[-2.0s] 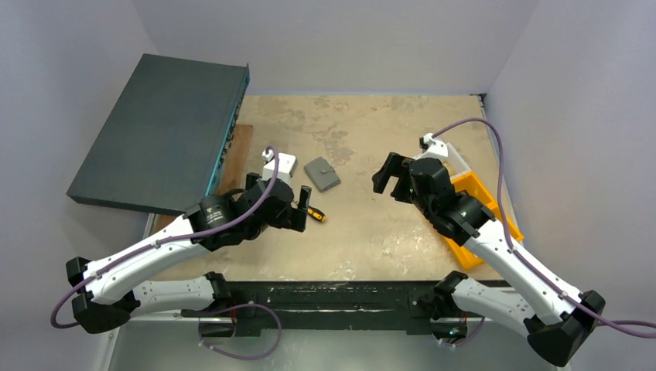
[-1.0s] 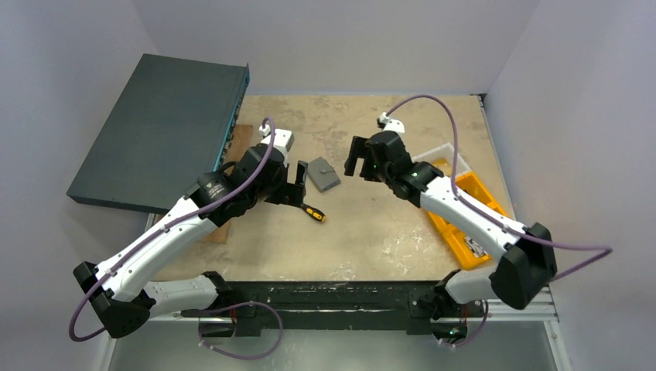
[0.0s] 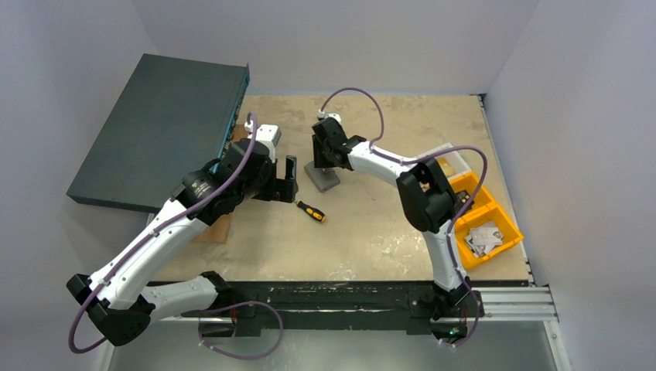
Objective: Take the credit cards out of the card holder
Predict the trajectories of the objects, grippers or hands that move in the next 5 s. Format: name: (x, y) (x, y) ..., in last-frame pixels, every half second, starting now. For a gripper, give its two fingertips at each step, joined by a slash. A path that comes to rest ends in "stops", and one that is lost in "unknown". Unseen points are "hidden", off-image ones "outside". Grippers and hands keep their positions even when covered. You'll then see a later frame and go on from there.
grey card holder: (322, 175) (322, 176) (325, 180) (326, 187) (326, 188) (325, 188) (332, 197) (338, 204) (341, 204) stops
robot's left gripper: (265, 183)/(297, 187) (265, 183)/(297, 187) (266, 184)/(298, 188) (265, 185)/(297, 189) (265, 185)/(297, 189) (267, 188)/(299, 191) (279, 195)/(309, 197) (303, 192)/(329, 190) (324, 198)/(331, 197) (328, 203)/(332, 202) (323, 201)/(327, 200)
robot's right gripper: (318, 161)/(327, 160) (320, 165)/(325, 164) (323, 169)/(328, 168) (321, 174)/(328, 173) (323, 179)/(329, 178) (326, 181)/(327, 181) (331, 188)/(331, 188) (343, 199)/(343, 199) stops

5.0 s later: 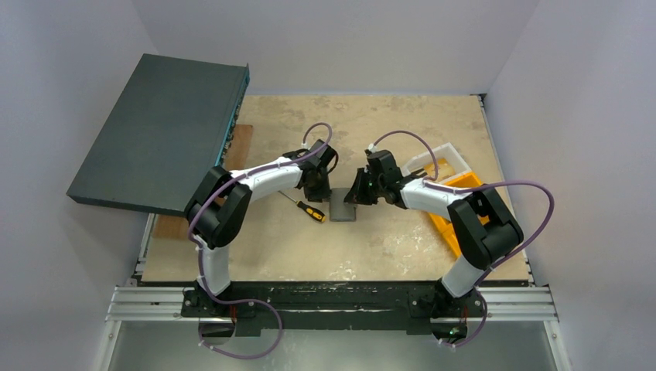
robot's left gripper: (323, 201)/(328, 200) (337, 188)/(341, 187) (341, 195)/(342, 195) stops
robot's right gripper: (347, 199)/(347, 199) (347, 199)/(347, 199) (348, 199)/(348, 199) (355, 197)/(355, 197) (341, 195)/(347, 195) (342, 195)/(351, 195) (343, 200)/(350, 199) (340, 203)/(350, 202) (342, 203)/(343, 203) (346, 205)/(346, 205) (363, 203)/(363, 203)

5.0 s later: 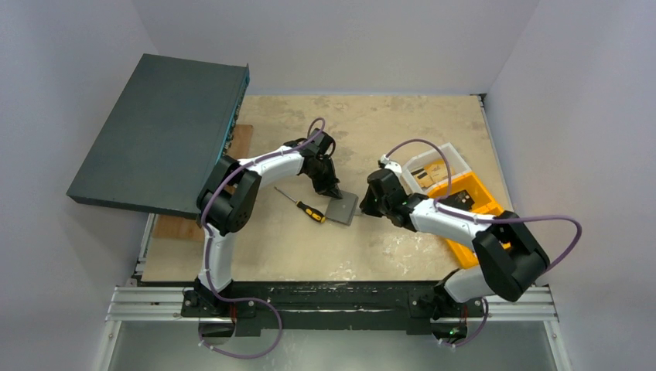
grey card holder: (342, 207) (352, 205) (346, 210) (351, 214) (354, 217) (353, 217) (352, 217) (354, 218) (355, 219) (353, 221) (350, 226)
robot's left gripper: (341, 197)/(341, 197) (331, 187)/(338, 186) (321, 199)/(327, 197) (331, 208)/(338, 208) (335, 213)/(339, 213) (341, 213)/(341, 213) (341, 214)/(342, 214) (323, 196)/(324, 196) (322, 206)/(323, 206) (329, 207)/(330, 207) (338, 221)/(338, 221)
robot's right gripper: (362, 205)/(362, 205) (363, 186)/(363, 186) (356, 182)/(356, 182) (382, 212)/(382, 212) (388, 217)/(388, 217) (387, 207)/(389, 208) (370, 184)/(378, 186) (346, 202)/(359, 203) (340, 209)/(360, 209) (344, 215)/(354, 215) (344, 217)/(351, 217)

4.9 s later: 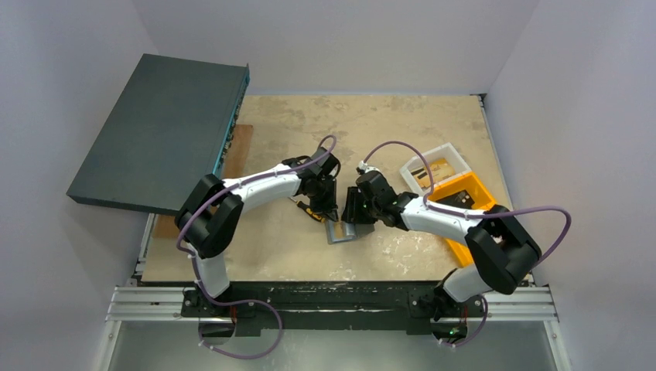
robot's left gripper: (338, 220)/(338, 220) (342, 220)/(342, 220) (362, 214)/(363, 214) (365, 217)/(366, 217) (351, 208)/(355, 208) (330, 220)/(333, 220) (331, 221)/(333, 221) (335, 218)/(336, 218) (332, 219)/(333, 219) (335, 220)/(336, 220) (339, 219)/(341, 219)
robot's right gripper: (344, 217)/(351, 217) (344, 215)/(354, 215) (355, 209)/(362, 209) (356, 222)/(357, 222) (357, 229)/(358, 229) (353, 233)/(354, 233) (354, 223)/(357, 224) (348, 223)/(351, 224) stops

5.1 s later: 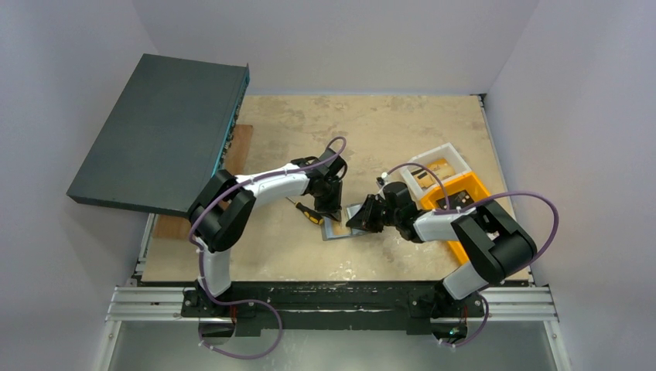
gold credit card: (340, 223) (339, 222) (341, 224) (344, 225) (345, 225) (346, 225) (347, 224) (351, 223) (358, 222) (361, 223) (365, 224)
robot's right gripper: (348, 224)/(348, 224) (348, 225)/(348, 225) (347, 226)/(349, 227) (346, 228)/(349, 229) (349, 229)/(349, 229) (352, 227)/(353, 227) (353, 229)/(353, 229) (358, 228)/(358, 228) (365, 227)/(365, 227) stops

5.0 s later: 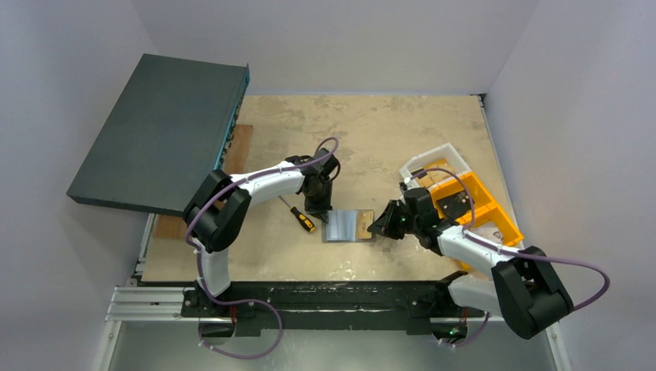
gold credit card: (365, 224) (368, 221) (370, 219) (375, 209) (397, 178) (438, 172) (432, 173) stops
robot's left gripper: (328, 221)/(328, 221) (326, 218)/(326, 218) (327, 217)/(327, 217) (329, 211)/(336, 211) (318, 206)/(339, 207) (313, 208)/(333, 210) (312, 210)/(332, 213) (313, 210)/(333, 212) (311, 211)/(332, 211) (306, 220)/(327, 219) (307, 221)/(328, 219)
robot's right gripper: (369, 229)/(369, 229) (372, 224)/(372, 224) (374, 223)/(374, 223) (379, 211)/(379, 211) (398, 185)/(398, 185) (440, 171)/(440, 171) (436, 165)/(437, 167) (431, 152)/(443, 167) (379, 160)/(399, 171) (344, 214)/(359, 215) (346, 222)/(360, 221)

